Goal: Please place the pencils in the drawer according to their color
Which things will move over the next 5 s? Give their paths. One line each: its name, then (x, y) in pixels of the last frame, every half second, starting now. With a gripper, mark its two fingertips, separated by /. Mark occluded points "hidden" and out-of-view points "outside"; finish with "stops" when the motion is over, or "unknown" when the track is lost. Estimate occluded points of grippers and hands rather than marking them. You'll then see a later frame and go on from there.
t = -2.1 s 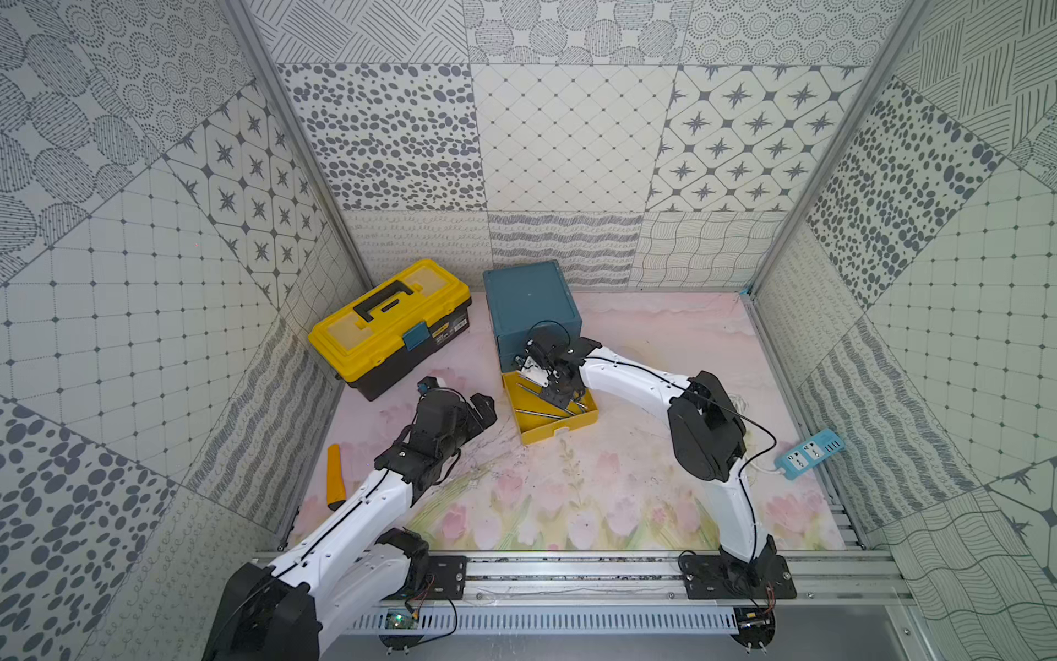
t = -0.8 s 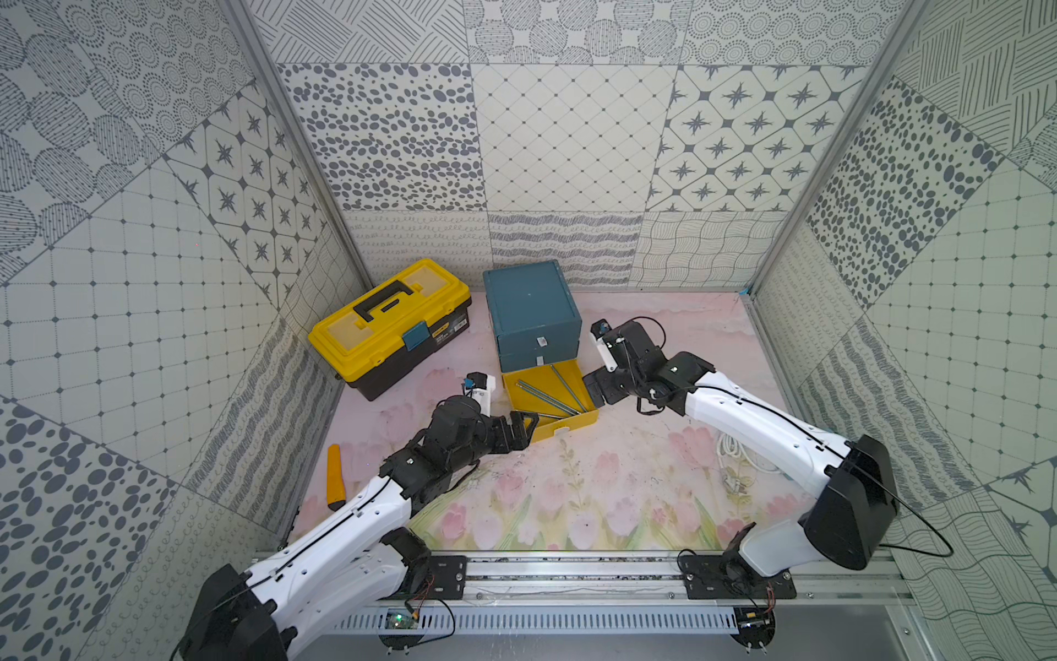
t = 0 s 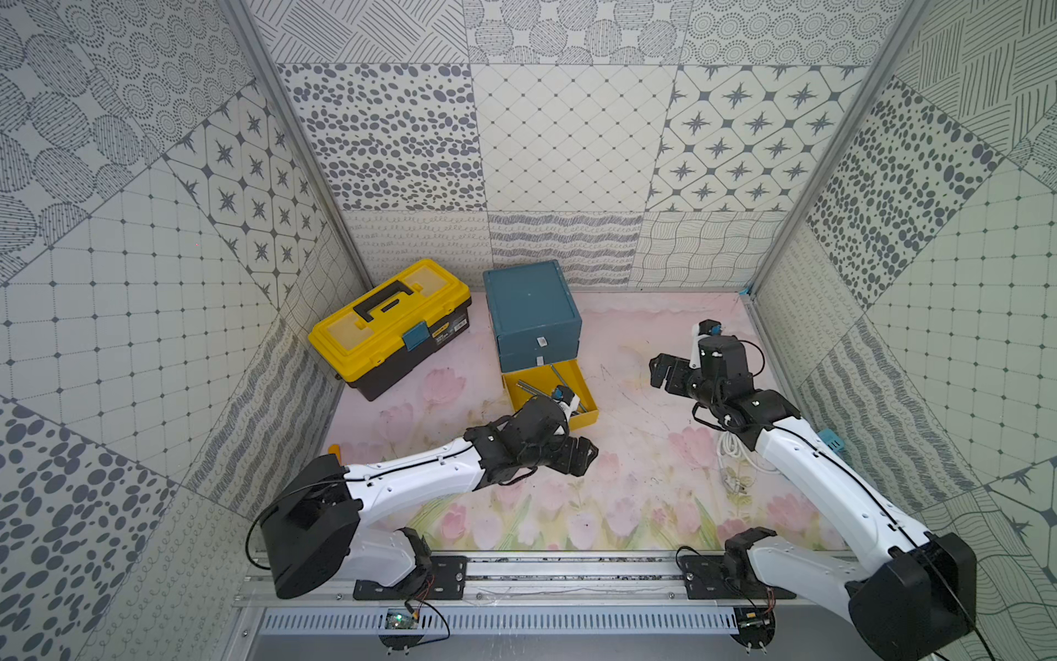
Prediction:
yellow drawer: (548, 398) (548, 395) (546, 391) (544, 384) (541, 377) (539, 371) (538, 365) stops
gray pencil: (545, 397) (545, 396) (545, 394) (543, 385) (543, 377) (543, 373) hidden hidden hidden hidden hidden
robot's left gripper: (567, 437)/(597, 450) (570, 434)/(601, 452) (566, 425)/(595, 447) (555, 410)/(584, 433) (559, 393)/(580, 412) (560, 387)/(574, 399) (555, 375)/(566, 387) (553, 371)/(561, 383) (552, 370)/(559, 383) (553, 371)/(563, 389) (536, 369)/(562, 393)
robot's right gripper: (651, 362)/(690, 371) (665, 357)/(701, 371) (664, 355)/(700, 369) (659, 357)/(693, 371) (659, 355)/(692, 369) (658, 355)/(690, 368) (657, 356)/(690, 370) (659, 354)/(691, 369) (659, 354)/(691, 369) (660, 361)/(692, 375) (672, 369)/(706, 383)

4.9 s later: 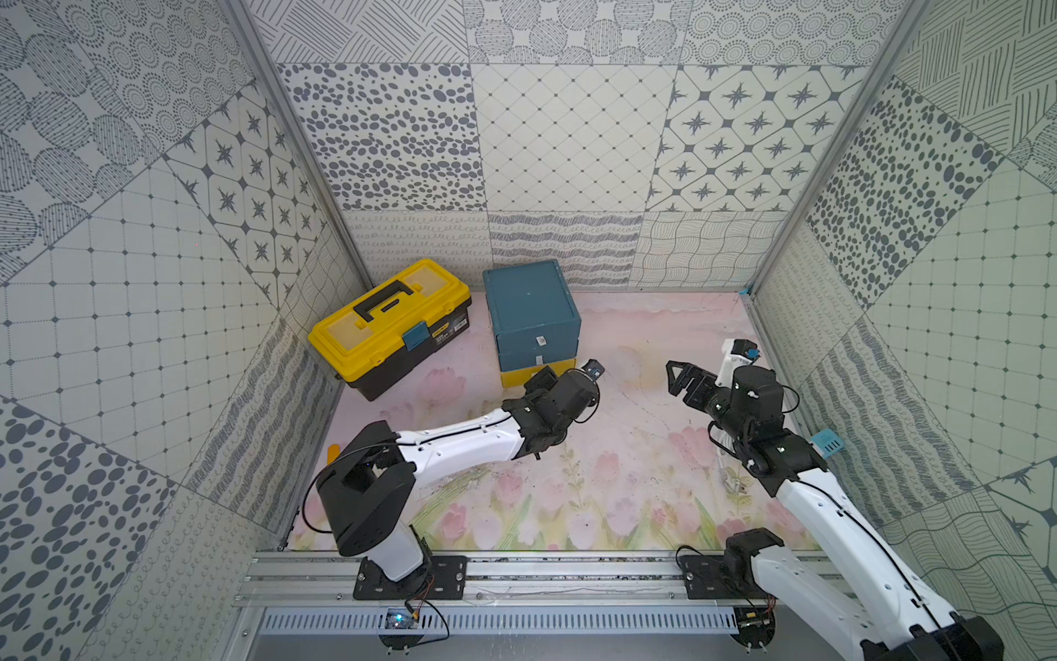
robot's left gripper: (549, 370)/(569, 392) (483, 378)/(522, 395) (427, 396)/(469, 398) (414, 408)/(454, 404) (424, 393)/(463, 391) (430, 377)/(467, 378) stops
robot's right gripper: (669, 364)/(703, 378) (683, 374)/(718, 390) (683, 382)/(718, 397) (681, 381)/(720, 392) (679, 383)/(719, 390) (679, 387)/(721, 389) (676, 387)/(716, 386) (668, 383)/(705, 378) (664, 385)/(699, 378) (664, 386)/(698, 379) (675, 369)/(711, 369)

